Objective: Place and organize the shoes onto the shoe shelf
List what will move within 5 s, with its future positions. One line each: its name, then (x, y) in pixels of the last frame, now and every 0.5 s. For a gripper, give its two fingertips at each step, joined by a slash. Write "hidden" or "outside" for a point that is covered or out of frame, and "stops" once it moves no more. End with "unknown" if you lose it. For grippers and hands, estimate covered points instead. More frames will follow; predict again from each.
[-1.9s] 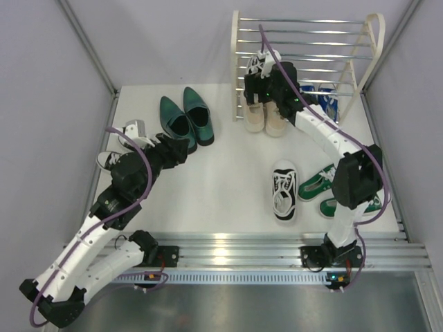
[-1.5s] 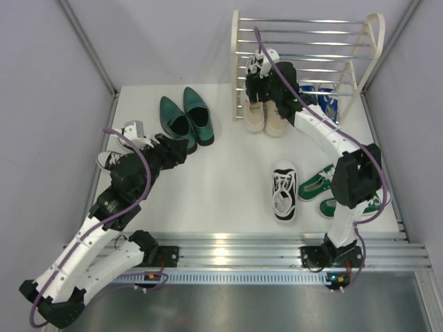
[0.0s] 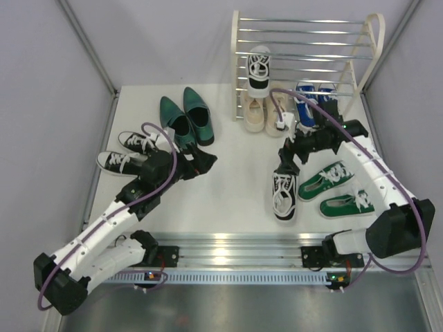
black platform sneaker: (284, 192) (284, 191) (278, 187) (257, 175) (254, 176) (252, 177) (251, 177) (249, 178) (273, 160) (299, 122) (297, 97)
robot's left gripper: (197, 163)/(215, 157) (208, 174)/(222, 166) (220, 185)/(230, 173) (236, 171)/(243, 162) (240, 166)/(242, 164) (235, 167)/(238, 165) (234, 166)/(236, 164) (234, 166)/(237, 163) (210, 153)/(220, 146) (189, 157)/(204, 150) (185, 159)/(200, 152)
robot's right gripper: (277, 171)/(284, 151) (285, 200)/(294, 185) (285, 178)/(285, 178) (264, 166)/(264, 165) (262, 169)/(264, 149) (277, 194)/(267, 173) (279, 200)/(270, 186) (273, 200)/(273, 199) (281, 188)/(281, 187) (302, 146)/(302, 146) (296, 115)/(296, 114)

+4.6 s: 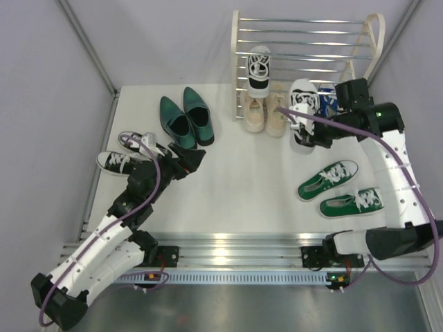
black platform sneaker: (303, 116) (295, 94) (290, 79) (287, 70) (286, 66) (286, 66) (283, 67) (282, 67) (282, 71) stops
robot's left gripper: (189, 158)/(203, 150) (185, 159)/(200, 152) (183, 159)/(199, 152) (183, 159)/(199, 152) (184, 159)/(199, 152) (184, 159)/(199, 152) (184, 159)/(200, 152) (185, 159)/(200, 152) (185, 159)/(200, 152) (181, 160)/(198, 150) (172, 155)/(185, 139)
robot's right gripper: (302, 140)/(302, 139) (295, 113)/(295, 112) (288, 99)/(288, 99) (284, 90)/(284, 89) (282, 87)/(282, 87) (281, 88)/(281, 88) (280, 90)/(280, 90) (280, 90)/(280, 89) (281, 90)/(283, 72) (284, 89)/(298, 65) (295, 153)/(308, 140)

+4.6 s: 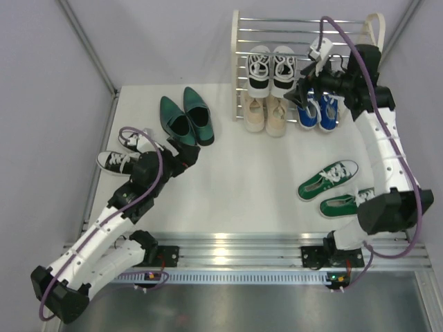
green leather loafer: (177, 125) (177, 125) (177, 126) (182, 126) (206, 118) (243, 146) (260, 155) (264, 153) (263, 153) (265, 153) (286, 168)
robot's left gripper: (180, 159)/(197, 147) (172, 151)/(185, 136) (170, 140)/(180, 131) (171, 140)/(172, 140) (192, 138)/(192, 138) (228, 164)/(228, 164) (247, 167)/(247, 167) (249, 169)/(250, 169) (249, 169)/(249, 169) (247, 170)/(248, 170) (233, 162)/(246, 157)
robot's right gripper: (285, 95)/(301, 73) (296, 155)/(309, 142) (295, 163)/(308, 149) (296, 170)/(307, 153) (272, 160)/(281, 147) (272, 190)/(265, 162) (267, 203)/(258, 178) (261, 195)/(255, 174) (258, 195)/(253, 179) (253, 189)/(253, 189) (276, 196)/(276, 195)

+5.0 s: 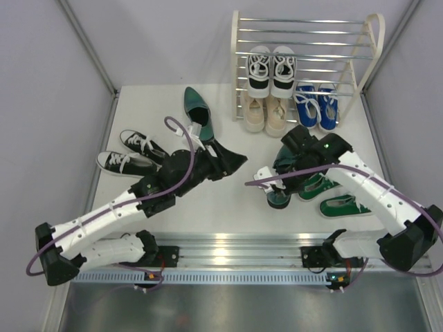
green leather loafer: (286, 169) (297, 144) (308, 119) (318, 99) (317, 89) (319, 77) (321, 77) (319, 78) stops
robot's left gripper: (233, 161)/(246, 157) (207, 156)/(221, 151) (205, 157)/(220, 153) (204, 157)/(219, 153) (207, 157)/(223, 153) (210, 157)/(226, 153) stops
robot's right gripper: (276, 196)/(276, 195) (291, 183)/(291, 182) (302, 152)/(302, 152) (305, 133)/(305, 132) (304, 119)/(304, 119) (305, 108)/(305, 107) (305, 107)/(305, 106) (314, 106)/(312, 95) (319, 101)/(322, 83) (316, 93)/(332, 80) (322, 90)/(338, 94)

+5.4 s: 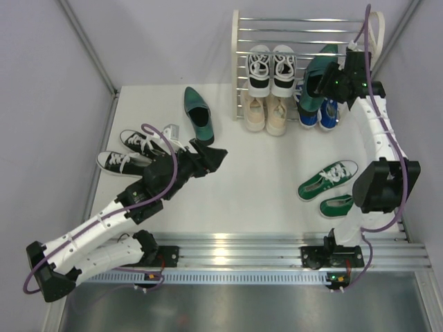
green leather loafer: (318, 80) (313, 77) (312, 75) (313, 73) (315, 63) (317, 59) stops
robot's right gripper: (316, 90)/(328, 95) (322, 90)/(322, 91) (323, 86)/(323, 86) (325, 85)/(325, 85) (329, 73)/(330, 73) (330, 70)/(330, 71) (330, 66)/(334, 68) (329, 65)/(336, 69) (334, 63)/(352, 68) (367, 85)/(387, 83) (353, 80)/(370, 77)

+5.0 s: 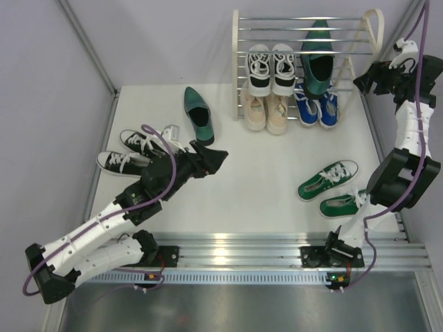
green leather loafer: (317, 59) (317, 60) (316, 66) (315, 70) stops
green leather loafer: (199, 116) (199, 116) (199, 116) (199, 116) (199, 116) (199, 116) (200, 116) (207, 129) (220, 159) (229, 169) (230, 169)
robot's left gripper: (211, 155)/(226, 152) (213, 156)/(228, 153) (213, 156)/(228, 153) (213, 156)/(228, 153) (201, 137)/(217, 127) (186, 127)/(197, 119) (188, 131)/(199, 124) (192, 134)/(192, 134) (214, 178)/(214, 178) (221, 191)/(221, 191) (215, 184)/(215, 184)
robot's right gripper: (354, 81)/(371, 79) (361, 72)/(365, 71) (361, 78)/(364, 78) (358, 81)/(368, 80) (358, 91)/(386, 82) (329, 156)/(347, 139) (319, 166)/(333, 147) (296, 189)/(293, 163) (266, 203)/(253, 179) (242, 208)/(230, 188) (248, 188)/(255, 162)

